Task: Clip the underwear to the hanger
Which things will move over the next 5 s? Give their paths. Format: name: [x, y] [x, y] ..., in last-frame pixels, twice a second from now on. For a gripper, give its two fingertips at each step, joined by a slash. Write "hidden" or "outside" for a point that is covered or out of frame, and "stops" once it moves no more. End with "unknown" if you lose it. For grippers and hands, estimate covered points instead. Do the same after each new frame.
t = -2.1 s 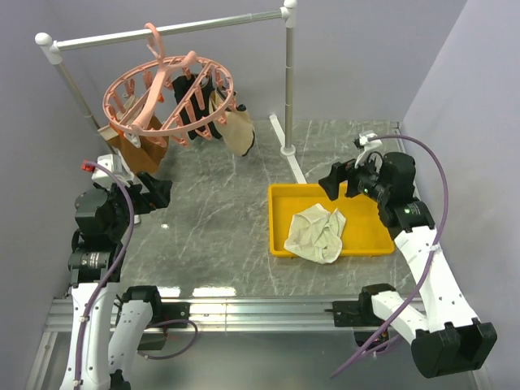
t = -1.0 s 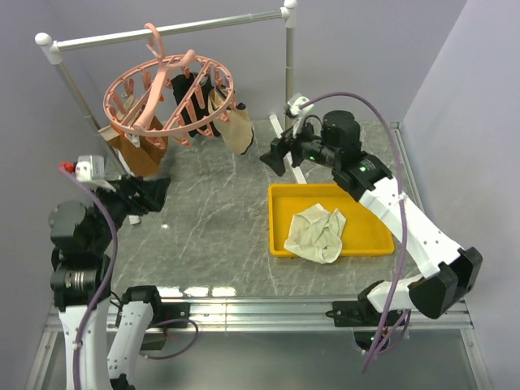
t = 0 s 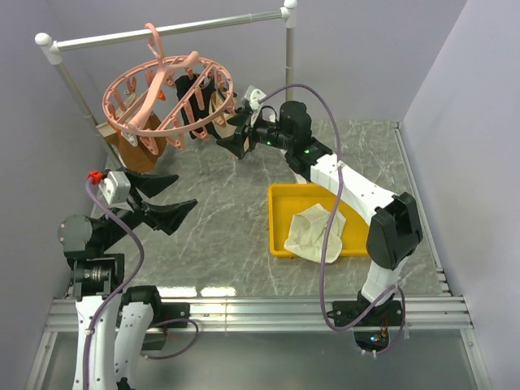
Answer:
robot's left gripper: [177, 175]/[195, 198] [184, 164]/[199, 184] [196, 154]/[209, 171] [193, 149]/[207, 160] [198, 161]/[213, 176] [198, 162]/[214, 179] [198, 164]/[215, 181] [197, 157]/[214, 170] [239, 206]/[243, 230] [279, 228]/[280, 247] [292, 211]/[295, 225]
robot's right gripper: [217, 141]/[226, 122] [213, 137]/[221, 122] [208, 138]/[214, 126] [207, 138]/[212, 127] [206, 138]/[215, 122] [205, 131]/[214, 114] [208, 124]/[211, 119] stops

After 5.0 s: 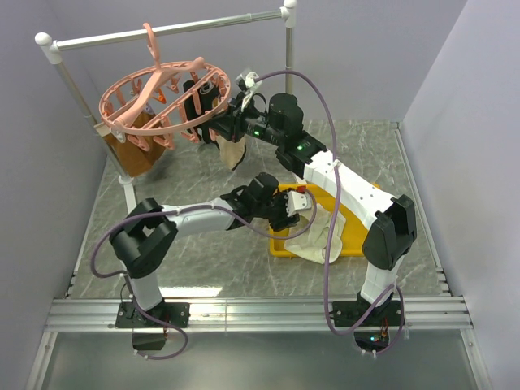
pale cream underwear: [315, 234] [310, 236] [306, 240] [305, 241] [298, 240] [286, 239] [281, 241] stops
yellow plastic tray: [330, 219] [323, 222] [317, 225] stops
robot's left gripper: [293, 211]/[296, 225] [276, 222]/[278, 235] [291, 210]/[296, 223] [302, 206]/[309, 219] [297, 219]/[297, 219] [276, 208]/[276, 208] [249, 220]/[255, 226] [280, 200]/[288, 213] [289, 207]/[296, 219] [284, 214]/[291, 226] [282, 213]/[289, 223]

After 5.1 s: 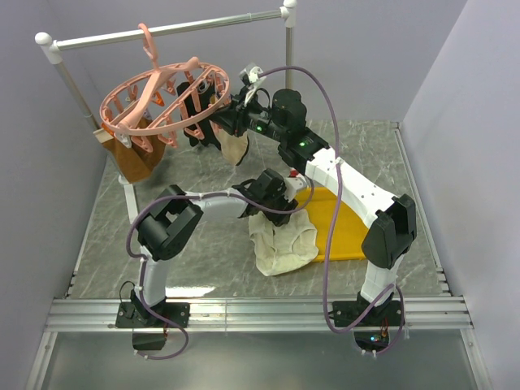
pale cream underwear: [282, 241] [282, 241] [280, 239] [272, 234] [253, 211] [225, 171] [218, 171] [213, 167] stops
robot's left gripper: [281, 212]/[289, 222] [284, 215]/[291, 224] [285, 219]/[285, 219] [269, 202]/[269, 202] [252, 179]/[252, 179] [221, 149]/[221, 149] [210, 144]/[210, 144] [205, 141]/[205, 141] [207, 139]/[207, 139] [209, 136]/[209, 136] [210, 135]/[210, 135]
robot's right gripper: [210, 115]/[213, 112] [211, 114]/[213, 112] [212, 113]/[214, 111] [212, 113]/[214, 111] [212, 115]/[214, 113] [212, 118]/[214, 116] [210, 119]/[212, 117] [209, 123]/[210, 121] stops

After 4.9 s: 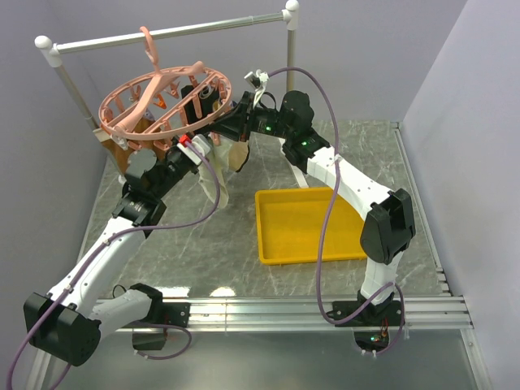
robot's left gripper: [210, 135]/[210, 135] [210, 135]/[210, 135] [212, 136]/[212, 136] [214, 135]/[214, 135] [214, 136]/[214, 136] [215, 135]/[215, 135] [214, 137]/[216, 140] [209, 140]/[218, 147] [189, 160]/[205, 170] [166, 178]/[179, 176] [172, 193]/[182, 190]
robot's right gripper: [209, 126]/[210, 124] [209, 125]/[210, 123] [209, 123]/[211, 121] [209, 123]/[210, 121] [209, 125]/[211, 122] [207, 131]/[213, 118] [210, 134]/[217, 119] [215, 138]/[223, 124] [219, 136]/[228, 123] [223, 134]/[231, 124] [240, 145]/[246, 140]

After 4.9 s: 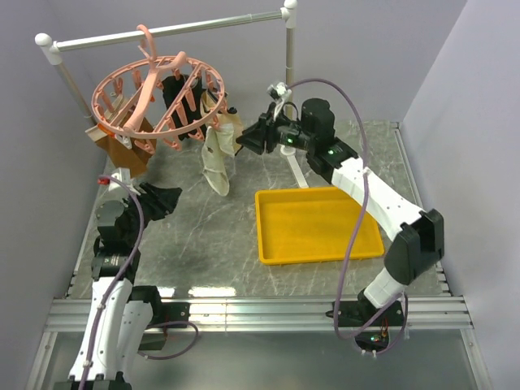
pale cream underwear: [217, 158] [219, 159] [219, 161] [215, 162] [213, 166] [217, 166] [214, 171] [213, 175] [219, 173] stops
robot's left gripper: [169, 192]/[179, 188] [178, 190]/[187, 186] [171, 191]/[180, 186] [170, 192]/[180, 186] [173, 191]/[182, 184] [181, 192]/[188, 182] [191, 190]/[194, 178] [194, 185]/[194, 180] [195, 181]/[195, 181] [196, 188]/[199, 180] [202, 187]/[204, 180]
robot's right gripper: [236, 139]/[242, 133] [226, 169]/[231, 165] [206, 166]/[211, 163] [210, 174]/[219, 171] [210, 171]/[210, 171] [212, 162]/[212, 162] [207, 168]/[207, 168] [206, 173]/[206, 173] [216, 173]/[216, 173] stops

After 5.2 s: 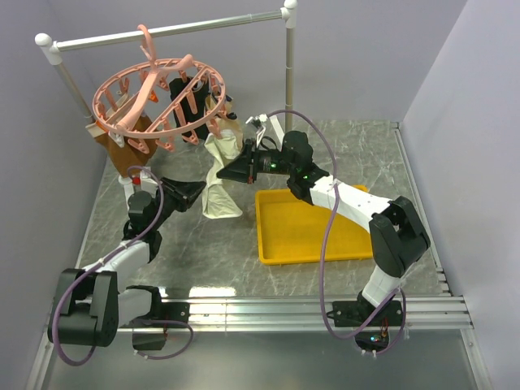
pale cream underwear: [221, 175] [219, 173] [213, 167] [207, 161] [213, 164] stops
robot's left gripper: [203, 185]/[204, 182] [200, 176]/[200, 176] [195, 177]/[195, 177] [200, 181]/[200, 181] [203, 179]/[203, 179] [203, 178]/[203, 178] [187, 175]/[197, 170] [189, 190]/[201, 183] [197, 187]/[200, 186] [201, 193]/[201, 193] [204, 191]/[205, 191]
robot's right gripper: [217, 173]/[217, 173] [222, 176]/[226, 172] [226, 172]/[231, 168] [216, 187]/[221, 180] [200, 201]/[206, 191] [203, 186]/[203, 186] [205, 191]/[205, 191] [201, 193]/[201, 193] [199, 194]/[199, 194] [219, 180]/[223, 164] [219, 199]/[209, 183]

